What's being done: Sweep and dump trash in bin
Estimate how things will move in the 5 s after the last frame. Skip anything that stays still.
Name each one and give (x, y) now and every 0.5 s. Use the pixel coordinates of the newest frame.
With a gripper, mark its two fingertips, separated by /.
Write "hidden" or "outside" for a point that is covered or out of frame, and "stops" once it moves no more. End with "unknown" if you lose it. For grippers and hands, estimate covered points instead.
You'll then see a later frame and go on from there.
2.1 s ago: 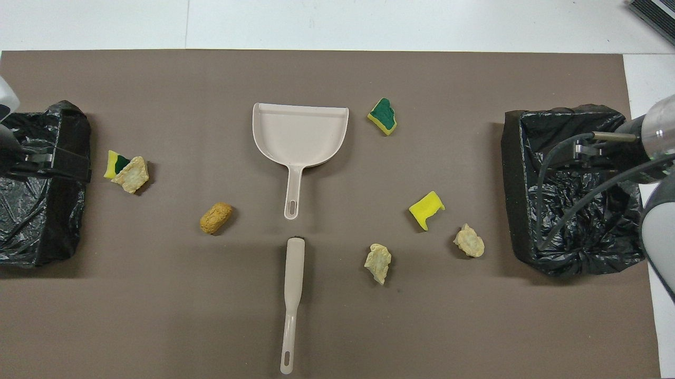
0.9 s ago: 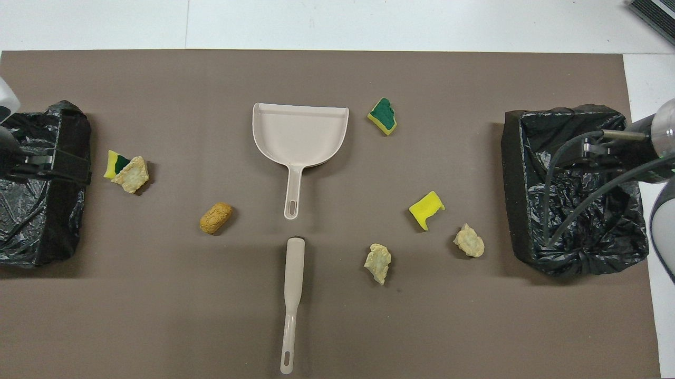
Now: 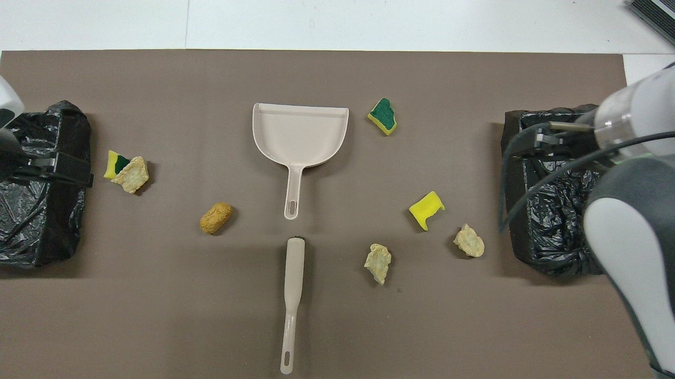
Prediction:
beige dustpan: (299, 156) (299, 156) (299, 156) (299, 156) (299, 156) (299, 156) (299, 156) (299, 156) (299, 153) (298, 139) (303, 121)
robot's left gripper: (87, 180)/(27, 179) (98, 178)/(41, 176) (113, 166)/(63, 163) (134, 158)/(91, 153) (167, 180)/(125, 173) (204, 245)/(166, 234) (240, 298)/(203, 281) (296, 321)/(258, 306) (306, 326)/(275, 316) (300, 330)/(279, 324) (295, 328)/(284, 325)
robot's right gripper: (565, 164)/(509, 156) (427, 146)/(382, 139) (347, 160)/(305, 154) (306, 189)/(267, 187) (308, 189)/(271, 187) (302, 191)/(279, 189) (301, 191)/(282, 190) (301, 191)/(282, 190) (298, 190)/(286, 190) (306, 179)/(292, 179) (340, 154)/(328, 160)

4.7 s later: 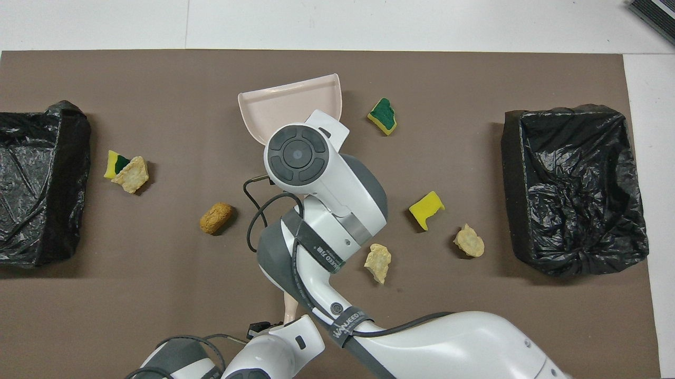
beige dustpan: (294, 128) (311, 116) (323, 146) (333, 188) (317, 206) (288, 211) (272, 213) (270, 213) (270, 213) (274, 209) (278, 205)
beige hand brush: (291, 305) (287, 295) (257, 268) (179, 228) (100, 194) (78, 177) (88, 182) (125, 192) (180, 204) (203, 210) (196, 208)
yellow and green sponge piece: (117, 164) (117, 164) (117, 164) (117, 164) (117, 164) (117, 164) (119, 166) (148, 172) (201, 183) (230, 190) (231, 186)
pale ridged food chunk: (131, 175) (131, 175) (131, 175) (131, 175) (131, 175) (131, 175) (133, 175) (163, 177) (216, 184) (251, 193) (275, 197)
robot's left gripper: (298, 331)/(282, 326) (292, 322)/(281, 319) (263, 292)/(251, 291) (186, 252)/(174, 252) (92, 219)/(79, 219) (87, 199)/(74, 198) (86, 205)/(74, 204) (124, 217)/(113, 216) (184, 228)/(173, 226) (240, 251)/(230, 249) (200, 231)/(188, 231)
robot's right gripper: (313, 172)/(300, 174) (359, 148)/(349, 157) (372, 161)/(366, 174) (383, 186)/(381, 200) (365, 201)/(364, 215) (331, 213)/(328, 226) (317, 216)/(314, 229) (316, 216)/(313, 229) (316, 216)/(313, 229) (317, 216)/(314, 229) (323, 207)/(321, 220)

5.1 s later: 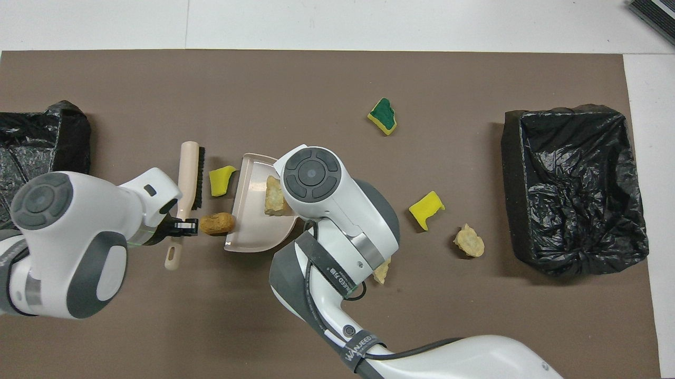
beige dustpan: (278, 204) (276, 206) (276, 206) (289, 198) (328, 188) (419, 188) (540, 184) (617, 189) (631, 189) (617, 176) (620, 167)
beige hand brush: (185, 205) (194, 226) (220, 240) (237, 234) (219, 205) (219, 225) (249, 284) (274, 307) (275, 303) stops
yellow and green sponge piece: (221, 180) (223, 182) (238, 182) (264, 177) (295, 167) (387, 168) (507, 166) (587, 172) (604, 172) (561, 155) (537, 144)
pale ridged food chunk: (276, 196) (273, 196) (271, 196) (286, 187) (326, 175) (417, 172) (534, 167) (615, 175) (634, 176) (573, 168) (537, 164)
brown nugget: (217, 223) (227, 224) (255, 226) (282, 220) (327, 210) (422, 205) (537, 201) (616, 209) (636, 208) (574, 204) (540, 203)
robot's left gripper: (187, 230)/(175, 230) (178, 259)/(167, 260) (225, 264)/(214, 264) (246, 264)/(235, 262) (224, 230)/(212, 230) (222, 248)/(210, 248) (257, 311)/(245, 311) (281, 332)/(269, 331) (283, 325)/(272, 325) (280, 301)/(245, 303) (213, 247)/(169, 247)
robot's right gripper: (324, 205)/(321, 218) (316, 204)/(315, 217) (318, 205)/(316, 218) (331, 193)/(330, 206) (376, 172)/(377, 185) (476, 164)/(480, 177) (596, 159)/(600, 173) outside outside outside outside

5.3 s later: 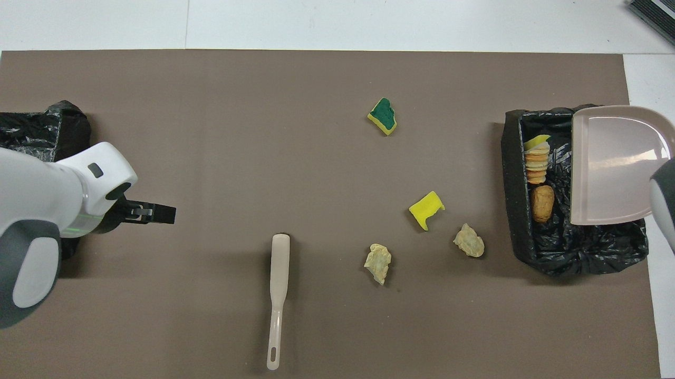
beige dustpan: (635, 165) (548, 135) (428, 118) (356, 116) (313, 133) (287, 151) (283, 156) stops
robot's left gripper: (170, 217)/(123, 214) (126, 184)/(73, 180) (127, 184)/(75, 180) (129, 186)/(76, 182) (130, 188)/(79, 184) (132, 190)/(80, 186) (136, 184)/(86, 179) (170, 167)/(125, 161) (257, 168)/(216, 164) (295, 188)/(261, 186) (284, 190)/(271, 189)
robot's right gripper: outside (626, 135)/(622, 153) (485, 141)/(477, 155) (391, 150)/(378, 157) (317, 169)/(304, 171) (287, 184)/(274, 184) (289, 179)/(265, 178) (344, 145)/(306, 137) (465, 165)/(415, 152) (534, 171)/(481, 160) (562, 168)/(508, 158)

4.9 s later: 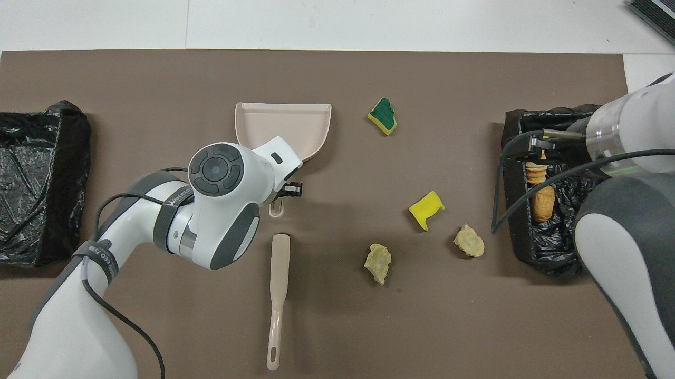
beige dustpan: (283, 156) (272, 148) (224, 124) (178, 118) (155, 136) (162, 157) (163, 161) (166, 162) (202, 179) (239, 203) (259, 224)
beige hand brush: (278, 301) (278, 301) (278, 301) (278, 301) (278, 301) (278, 301) (278, 301) (281, 297) (362, 275) (431, 275) (457, 269)
robot's left gripper: (288, 190)/(266, 188) (273, 184)/(260, 183) (201, 163)/(188, 160) (138, 159)/(127, 152) (101, 168)/(96, 156) (106, 177)/(104, 164) (107, 178)/(106, 165) (111, 177)/(109, 164) (149, 190)/(148, 177) (189, 212)/(189, 199) (209, 245)/(208, 231)
robot's right gripper: (561, 167)/(508, 158) (563, 169)/(510, 159) (509, 198)/(455, 192) (351, 282)/(302, 276) (292, 323)/(249, 318) (300, 335)/(263, 332) (285, 337)/(263, 335) (280, 332)/(269, 331) (357, 317)/(345, 313) (445, 306)/(433, 304) (497, 296)/(485, 295)

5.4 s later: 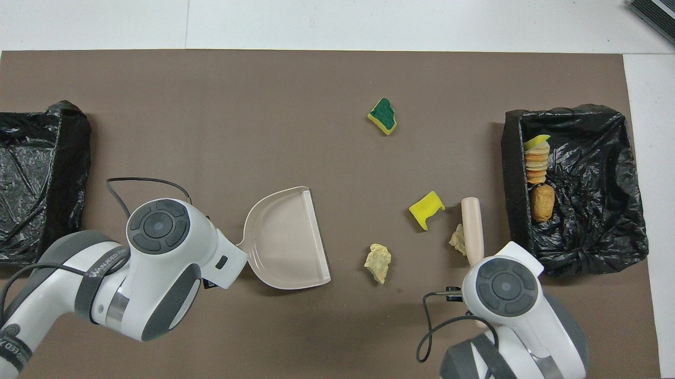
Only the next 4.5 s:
beige dustpan: (274, 240) (295, 252) (297, 251) (290, 239) (297, 255) (309, 263) (309, 265) (300, 258) (290, 248) (295, 249)
beige hand brush: (477, 264) (397, 262) (338, 267) (343, 274) (419, 192) (440, 130) (403, 145) (371, 210) (337, 260) (374, 264)
green-topped sponge piece: (382, 116) (382, 116) (382, 116) (382, 116) (382, 116) (381, 116) (371, 127) (342, 196) (311, 248) (327, 257)
yellow sponge piece: (426, 210) (370, 216) (313, 221) (290, 219) (297, 232) (304, 240) (302, 242) (293, 238) (285, 228) (294, 229)
pale crumpled scrap: (378, 263) (376, 262) (333, 255) (307, 252) (309, 267) (320, 276) (319, 277) (313, 270) (296, 270) (310, 264)
pale crumpled scrap: (463, 240) (394, 246) (369, 262) hidden (363, 266) (365, 264) (365, 265) hidden hidden (365, 271)
robot's left gripper: (217, 262)/(215, 248) (237, 281)/(234, 268) (242, 283)/(239, 270) (238, 267)/(234, 254) (236, 273)/(235, 259) (251, 290)/(248, 276) (252, 293)/(248, 280) (247, 293)/(242, 281) (241, 284)/(236, 272) (245, 279)/(241, 266)
robot's right gripper: (484, 296)/(472, 295) (404, 292)/(393, 293) (338, 302)/(326, 302) (347, 313)/(335, 313) (431, 234)/(419, 236) (453, 160)/(443, 162) (416, 172)/(406, 176) (399, 240)/(390, 247) (368, 298)/(359, 305) (396, 309)/(385, 315)

